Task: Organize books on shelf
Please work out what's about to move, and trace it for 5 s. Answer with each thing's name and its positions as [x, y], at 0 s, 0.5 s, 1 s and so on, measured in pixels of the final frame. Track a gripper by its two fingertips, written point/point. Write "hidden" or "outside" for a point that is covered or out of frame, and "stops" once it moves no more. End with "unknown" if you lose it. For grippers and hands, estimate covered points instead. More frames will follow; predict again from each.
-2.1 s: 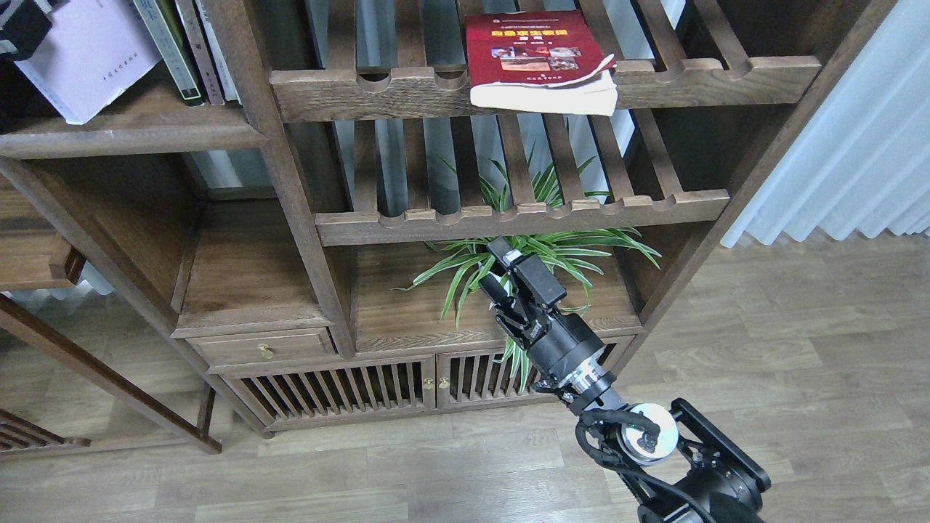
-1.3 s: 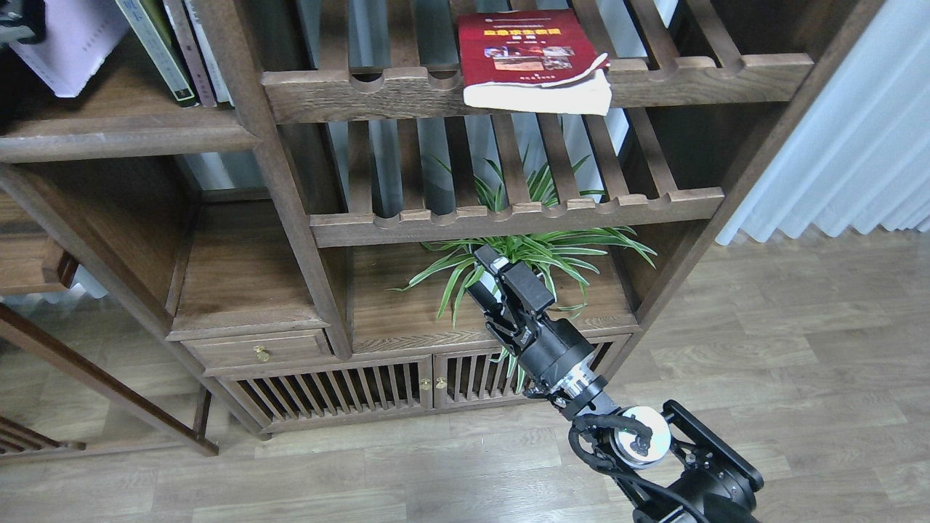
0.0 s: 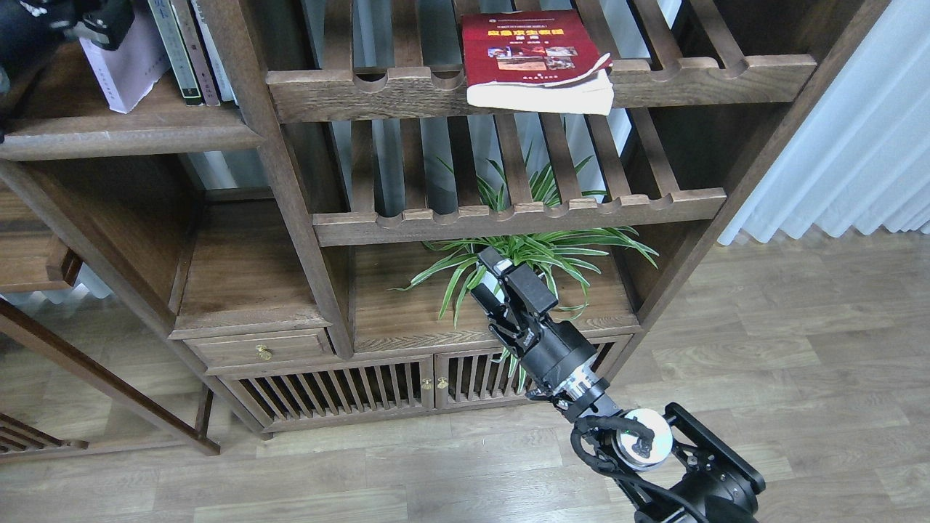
red paperback book: [536, 60] [549, 62] [541, 61] [541, 61] [541, 61] [541, 61] [541, 61] [540, 61] [540, 58] [545, 46] [503, 84]
pale lavender book: [124, 42] [139, 39] [118, 42] [105, 47] [80, 68] [83, 86] stops
green and black book: [176, 39] [189, 38] [166, 41] [157, 40] [129, 22] [94, 26] stops
robot's left gripper: outside outside outside outside [4, 11]/[113, 57] [117, 180]/[192, 215] [157, 206]/[227, 240] [170, 208]/[237, 242] [172, 208]/[238, 243] [231, 219]/[289, 244] [258, 203]/[308, 219]
robot's right gripper: [505, 253]/[453, 287] [505, 254]/[453, 288] [507, 250]/[455, 284] [509, 244]/[456, 277] [531, 203]/[473, 234] [591, 140]/[523, 163] [581, 91]/[511, 116] [553, 67]/[495, 89] [537, 72]/[518, 78] [546, 67]/[543, 67] [512, 117]/[508, 119]

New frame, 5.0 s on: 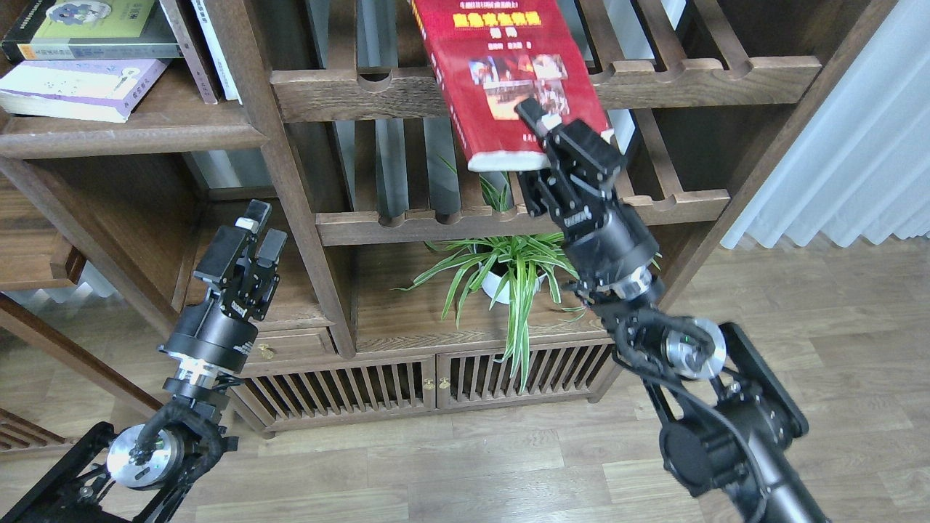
red paperback book: [507, 73] [459, 193] [497, 241] [511, 279] [494, 309] [481, 317] [474, 320] [467, 322] [460, 325] [429, 317] [374, 312]
robot's left gripper: [257, 206]/[308, 223] [312, 221]/[356, 242] [352, 244]/[395, 269] [397, 272]/[436, 299] [444, 309]/[478, 338] [451, 303]/[477, 326] [465, 317]/[468, 320] [463, 329]/[465, 331] [450, 330]/[452, 333] [422, 325]/[422, 325] [366, 320]/[366, 320]
robot's right gripper: [512, 106]/[509, 108] [469, 225]/[466, 228] [514, 274]/[511, 277] [517, 302]/[513, 304] [503, 330]/[499, 333] [489, 341]/[486, 344] [477, 353]/[473, 358] [486, 339]/[462, 362] [517, 299]/[474, 341] [574, 256]/[525, 285] [580, 245]/[530, 271]

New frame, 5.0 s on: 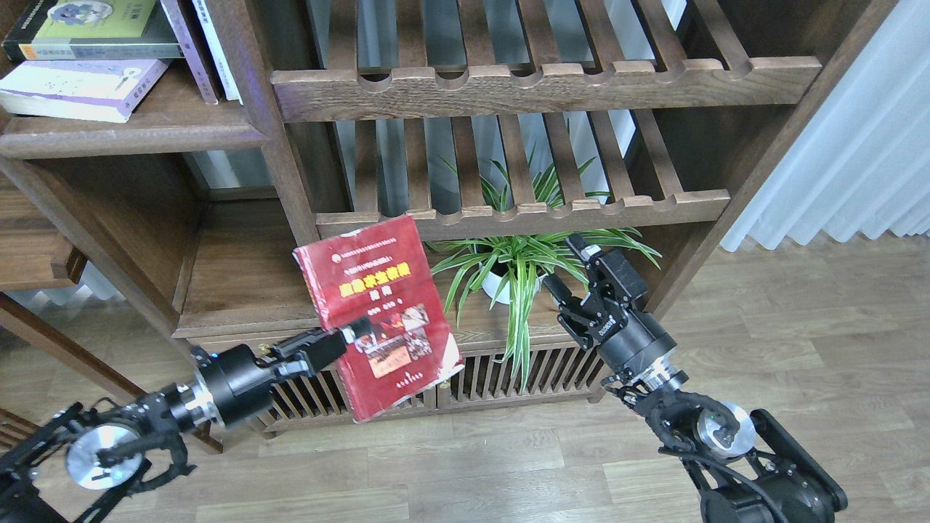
red paperback book: [378, 317] [320, 245] [289, 222] [195, 164] [116, 105] [116, 44] [90, 10] [76, 1] [77, 1] [90, 1] hidden
dark maroon book: [189, 41] [189, 41] [189, 41] [189, 41] [189, 41] hidden [171, 45] [165, 40] [159, 36] [156, 36] [148, 33]
robot's left gripper: [369, 322]/[369, 322] [316, 253]/[316, 253] [268, 213]/[268, 213] [165, 152]/[165, 152] [90, 94]/[90, 94] outside outside outside outside outside outside
robot's right gripper: [579, 245]/[530, 270] [577, 255]/[528, 282] [574, 242]/[525, 270] [567, 236]/[519, 264] [564, 238]/[515, 267] [562, 239]/[514, 268] [556, 239]/[507, 268] [546, 242]/[498, 271] [539, 241]/[491, 270] stops

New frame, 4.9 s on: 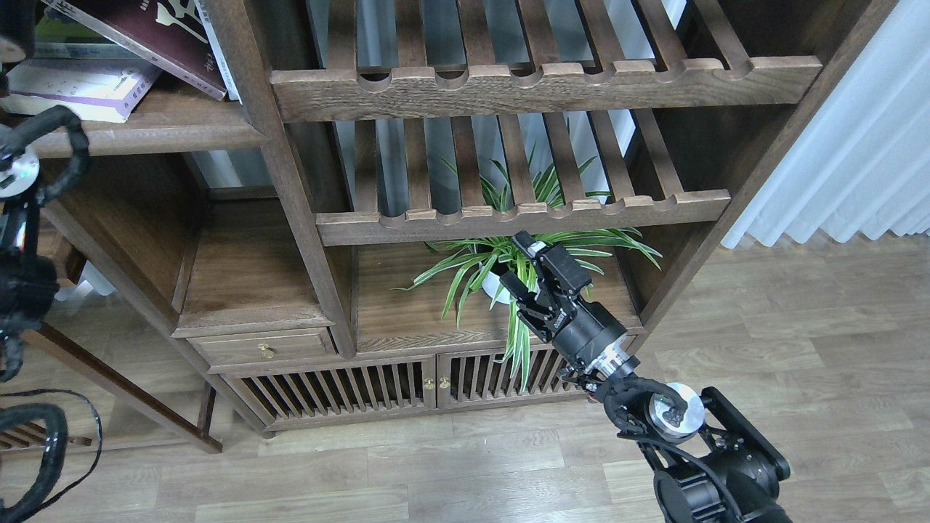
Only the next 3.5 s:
red paperback book: hidden hidden hidden [154, 22] [123, 45] [118, 151] [278, 414] [320, 477]
dark maroon book: [148, 33] [148, 33] [148, 33] [146, 39] hidden [119, 35] [117, 35] [109, 35]
robot's left gripper: outside outside outside outside outside outside outside [216, 121]/[304, 152]

